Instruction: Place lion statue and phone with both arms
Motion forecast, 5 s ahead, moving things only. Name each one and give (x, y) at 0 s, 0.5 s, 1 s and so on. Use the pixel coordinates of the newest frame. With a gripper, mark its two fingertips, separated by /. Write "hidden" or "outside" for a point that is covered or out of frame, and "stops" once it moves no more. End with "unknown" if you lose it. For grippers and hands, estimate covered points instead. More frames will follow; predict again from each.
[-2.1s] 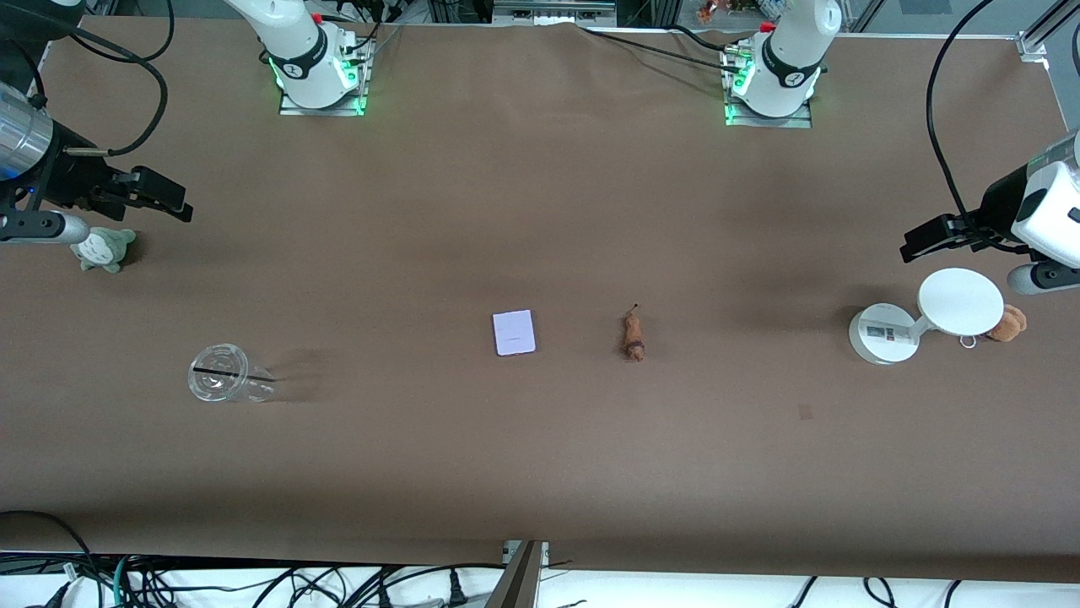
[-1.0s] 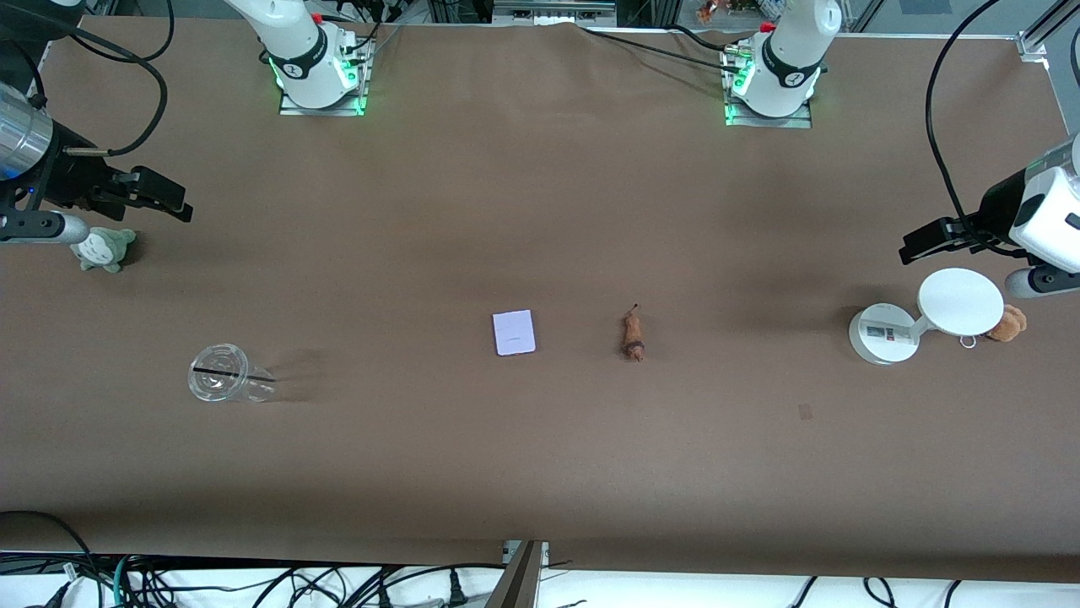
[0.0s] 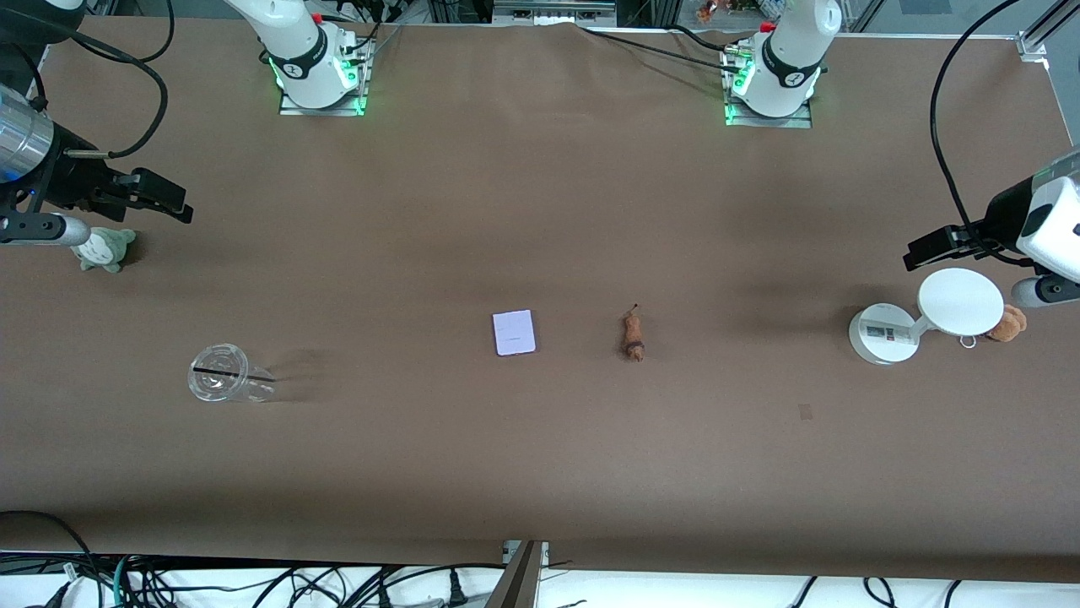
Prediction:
brown lion statue: (633, 334) (633, 334) (633, 334) (633, 334) hidden hidden hidden hidden hidden hidden (851, 343)
robot's left gripper: (908, 263)/(969, 252) (880, 273)/(939, 264) (805, 294)/(865, 290) (712, 327)/(767, 322) (651, 337)/(701, 332) (608, 330)/(654, 326) (611, 336)/(656, 335) (615, 342)/(644, 341) (639, 350)/(657, 349) (732, 358)/(751, 357) (837, 353)/(855, 352)
robot's right gripper: (126, 216)/(188, 217) (126, 216)/(188, 217) (123, 216)/(185, 218) (123, 223)/(184, 225) (129, 228)/(190, 229) (172, 228)/(239, 223) (204, 245)/(265, 240) (214, 247)/(273, 242) (227, 251)/(285, 245) (280, 260)/(338, 250) (449, 305)/(500, 295)

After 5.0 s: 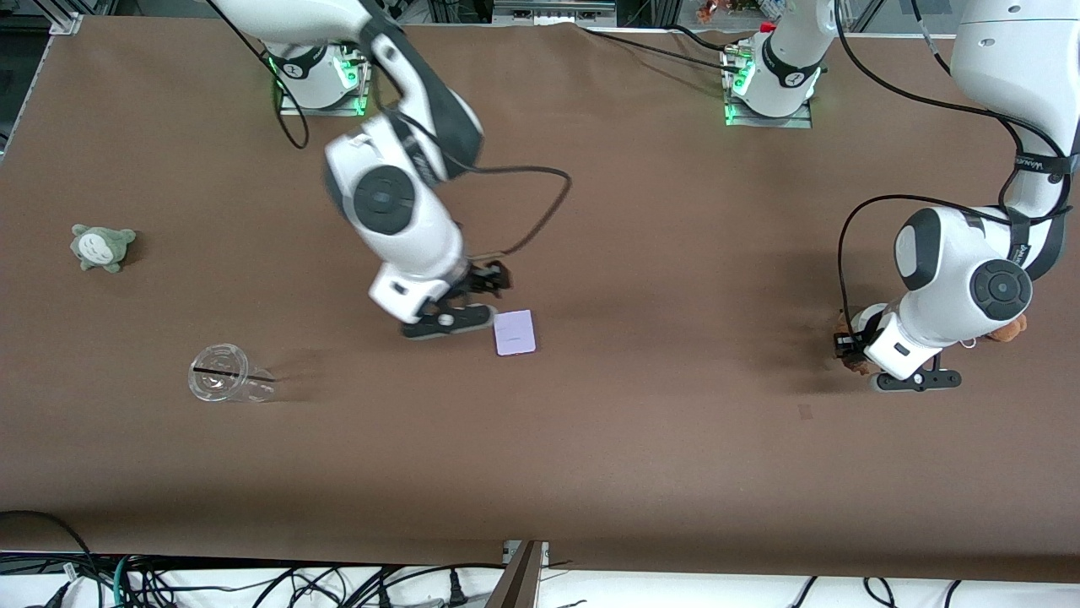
lavender folded phone: (515, 333) (515, 333) hidden hidden hidden hidden hidden (450, 353) (380, 362) (338, 369) (341, 373)
robot's left gripper: (835, 353)/(854, 352) (819, 348)/(837, 347) (824, 346)/(841, 345) (824, 346)/(841, 345) (824, 346)/(841, 345) (828, 346)/(845, 344) (824, 345)/(849, 343) (818, 347)/(862, 342) (807, 345)/(852, 340) (813, 340)/(861, 332) (880, 321)/(938, 309)
robot's right gripper: (437, 301)/(489, 292) (489, 323)/(535, 315) (498, 329)/(542, 322) (490, 337)/(534, 331) (493, 339)/(536, 333) (495, 340)/(536, 334) (483, 348)/(520, 344) (437, 348)/(476, 344) (356, 364)/(395, 359) (315, 372)/(353, 367) (320, 378)/(357, 373)

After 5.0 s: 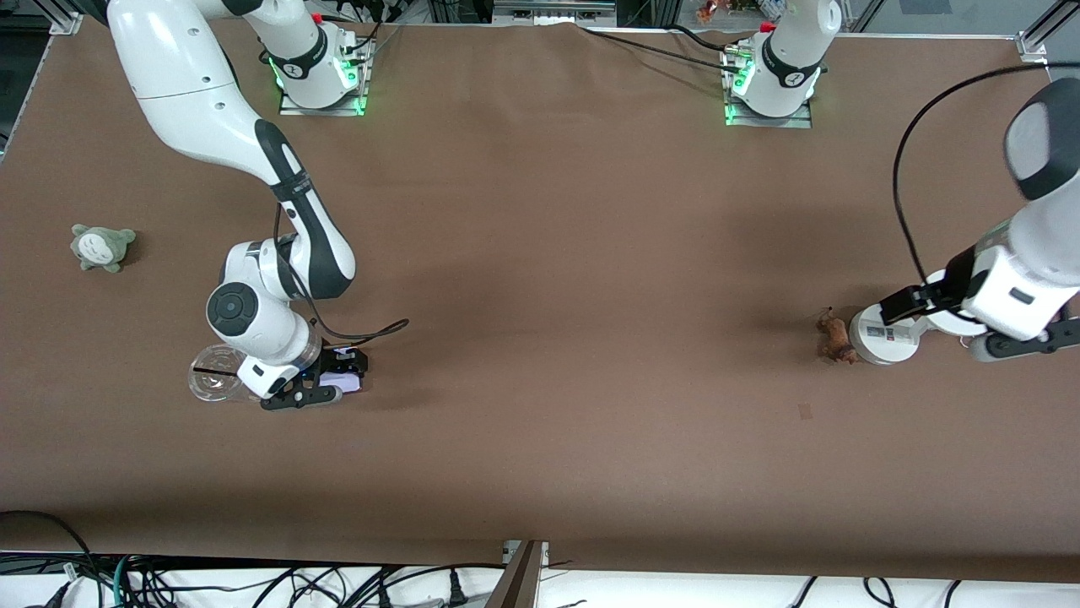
robot's left gripper: (883, 319)/(942, 307) (907, 295)/(968, 282) (935, 277)/(999, 262) (918, 240)/(986, 233) (921, 239)/(988, 234) stops
robot's right gripper: (320, 378)/(357, 373) (307, 385)/(353, 379) (264, 329)/(317, 321) (209, 237)/(269, 229) (176, 227)/(241, 221) stops

